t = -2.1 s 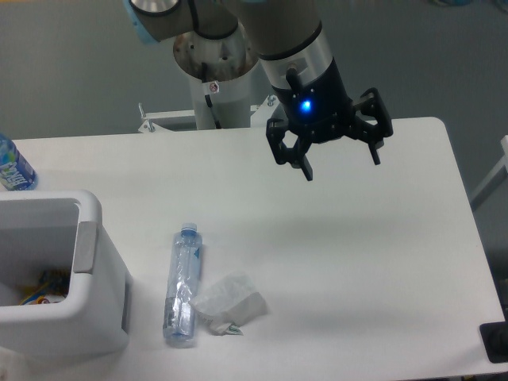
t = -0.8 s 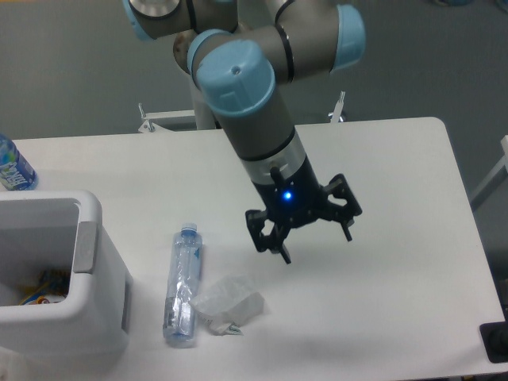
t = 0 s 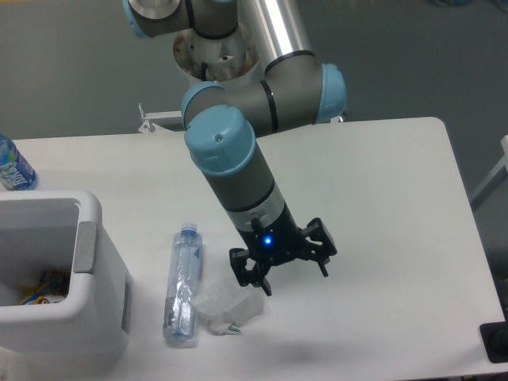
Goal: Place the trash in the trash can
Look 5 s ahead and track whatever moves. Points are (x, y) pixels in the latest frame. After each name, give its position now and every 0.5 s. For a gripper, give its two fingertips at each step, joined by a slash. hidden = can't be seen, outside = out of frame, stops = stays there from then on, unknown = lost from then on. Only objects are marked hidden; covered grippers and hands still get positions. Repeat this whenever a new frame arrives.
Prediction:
crumpled white plastic wrapper: (229, 305) (229, 305) (229, 305) (229, 305) (229, 305) (227, 307) (225, 311) (224, 322) (231, 342) (215, 337) (107, 301)
gripper: (324, 273)/(273, 291) (290, 287)/(242, 281) (274, 288)/(236, 268) (267, 299)/(232, 276) (268, 306)/(234, 282) (266, 310)/(239, 292) (260, 310)/(242, 298) (249, 304)/(249, 304) (255, 315)/(255, 315) (249, 305)/(249, 305) (146, 252)/(146, 252)

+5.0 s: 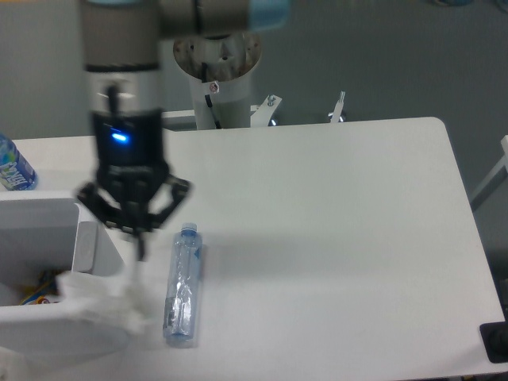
crumpled white plastic wrapper: (107, 301) (21, 263) (49, 272) (63, 279) stops
gripper: (146, 252)/(146, 252) (15, 226)/(15, 226) (40, 216)/outside (116, 226)/(48, 223) (230, 255)/(170, 263) (248, 289)/(195, 294) (227, 307)/(178, 311) (218, 312)/(171, 316) (205, 318)/(158, 320) (200, 322)/(154, 324) (203, 324)/(158, 326)

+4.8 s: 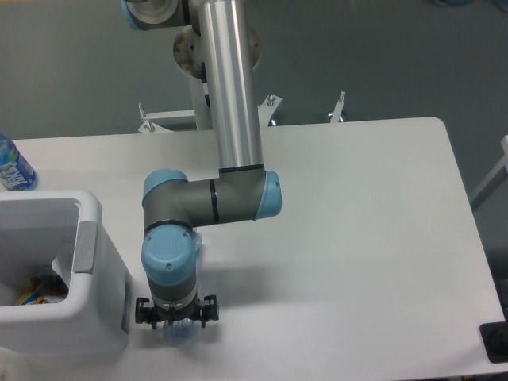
clear plastic bottle: (183, 285) (184, 285) (185, 284) (190, 282) (203, 277) (231, 271) (263, 264) (262, 255) (195, 244) (128, 232) (74, 230)
gripper: (202, 324)/(157, 326) (202, 324)/(166, 327) (198, 325)/(169, 327) (201, 323)/(174, 326) (213, 321)/(186, 323) (262, 309)/(231, 313) (307, 298)/(273, 308) (318, 278)/(280, 292) (275, 257)/(232, 270) (170, 238)/(120, 246) (73, 250)/(20, 252)

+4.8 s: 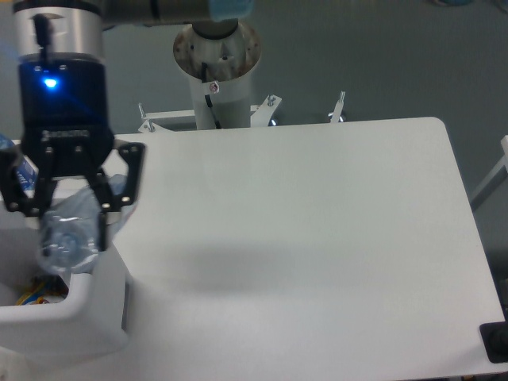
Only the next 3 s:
clear plastic bottle: (83, 225) (56, 241) (28, 256) (25, 268) (42, 265) (58, 261) (67, 259)
gripper: (106, 249)/(52, 252) (42, 247)/outside (9, 292)/outside (6, 307)/outside (34, 299)/outside (133, 291)/(60, 299) (266, 222)/(211, 231)

